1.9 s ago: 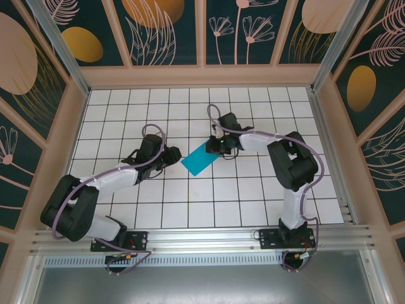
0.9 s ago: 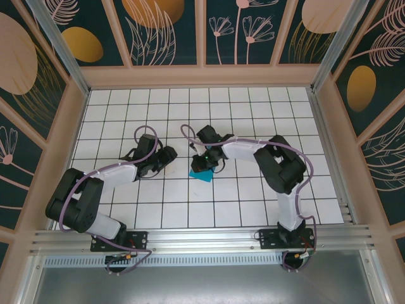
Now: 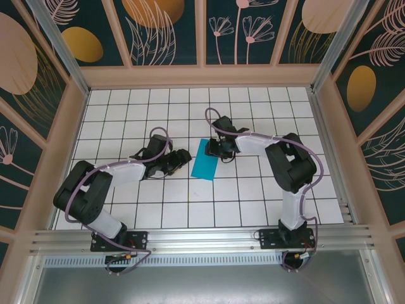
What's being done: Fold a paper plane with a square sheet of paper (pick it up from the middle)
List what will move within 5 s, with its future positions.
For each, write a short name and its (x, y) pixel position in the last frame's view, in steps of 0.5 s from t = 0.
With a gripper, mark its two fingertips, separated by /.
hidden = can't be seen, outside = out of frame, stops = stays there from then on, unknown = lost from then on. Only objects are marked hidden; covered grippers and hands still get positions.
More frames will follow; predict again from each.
robot's left gripper: (181, 166)/(190, 159) (189, 168)/(198, 162) (191, 170)/(200, 165) (192, 171)/(201, 166) (192, 172)/(202, 167) (191, 172)/(201, 167) (195, 173)/(204, 169) (202, 165)/(210, 161) (206, 163)/(213, 159) (205, 163)/(210, 161) (205, 163)/(209, 161)
robot's right gripper: (209, 153)/(216, 154) (210, 152)/(216, 154) (211, 152)/(216, 154) (211, 152)/(216, 154) (211, 152)/(216, 154) (211, 152)/(216, 154) (211, 152)/(216, 154) (211, 152)/(216, 154) (211, 153)/(215, 155) (216, 156)/(220, 158) (213, 161)/(217, 164)

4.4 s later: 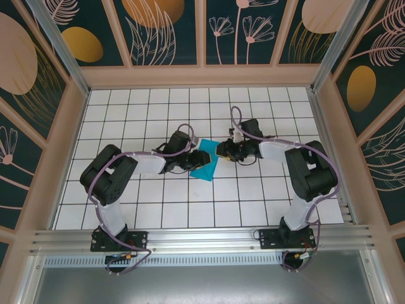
robot's right gripper: (216, 153)/(220, 155) (214, 161)/(218, 163) (213, 162)/(214, 163) (215, 161)/(215, 161) (215, 162)/(216, 162) (216, 162)/(216, 162) (216, 162)/(216, 162) (216, 162)/(216, 162) (215, 161)/(216, 162) stops

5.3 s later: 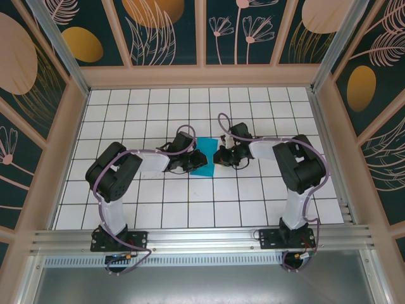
robot's left gripper: (204, 164)/(206, 163) (204, 158)/(207, 156) (203, 157)/(206, 156) (200, 158)/(204, 156) (197, 157)/(205, 153) (192, 150)/(198, 148) (203, 160)/(204, 159) stops
robot's right gripper: (213, 162)/(214, 162) (214, 162)/(215, 162) (214, 162)/(215, 162) (214, 162)/(215, 162) (214, 162)/(215, 162) (214, 162)/(215, 162) (214, 162)/(215, 162) (215, 163)/(216, 163) (207, 166)/(208, 166) (208, 171)/(209, 171) (209, 173)/(210, 173)

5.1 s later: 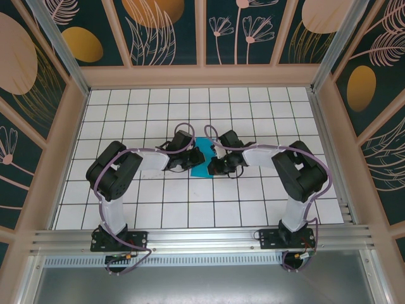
robot's left gripper: (202, 161)/(203, 160) (202, 161)/(203, 160) (202, 161)/(203, 160) (202, 161)/(203, 160) (202, 161)/(203, 160) (202, 161)/(203, 160) (203, 162)/(205, 161) (209, 164)/(210, 164) (208, 168)/(208, 168) (207, 167)/(208, 167) (200, 161)/(201, 161)

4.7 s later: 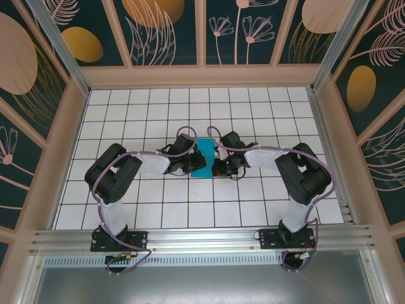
robot's left gripper: (204, 164)/(205, 164) (198, 160)/(199, 159) (192, 154)/(195, 153) (185, 147)/(190, 145) (185, 162)/(191, 158) (191, 164)/(197, 160) (194, 165)/(199, 161) (196, 168)/(200, 164) (197, 166)/(202, 163) (200, 165)/(205, 161) (204, 160)/(208, 157)
robot's right gripper: (214, 176)/(215, 176) (214, 176)/(215, 176) (214, 176)/(215, 176) (212, 168)/(217, 168) (213, 152)/(220, 154) (219, 158)/(227, 160) (216, 158)/(221, 159) (213, 157)/(217, 158) (212, 157)/(214, 158) (215, 157)/(215, 157) (216, 157)/(216, 157)

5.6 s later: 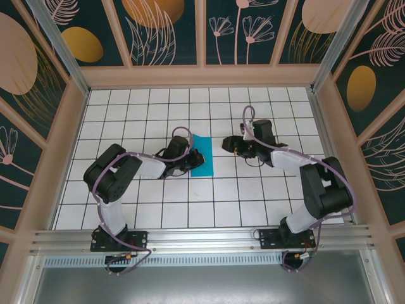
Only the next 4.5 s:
folded blue paper: (201, 156) (189, 132) (167, 136) (177, 139) (186, 143) (196, 147) (196, 148) (201, 150) (208, 151) (208, 151)
robot's left gripper: (203, 160)/(203, 160) (190, 137)/(190, 137) (174, 141)/(175, 141) (190, 149)/(191, 150) (196, 145)/(210, 147) (174, 142)/(189, 139) (169, 149)/(178, 146) (181, 152)/(187, 149) (197, 155)/(199, 154) (197, 161)/(198, 160)
robot's right gripper: (222, 145)/(230, 148) (235, 141)/(246, 146) (242, 146)/(256, 154) (250, 146)/(263, 155) (250, 145)/(263, 154) (217, 138)/(228, 142) (195, 139)/(199, 139) (198, 146)/(202, 145) (210, 149)/(214, 150) (206, 152)/(208, 153)

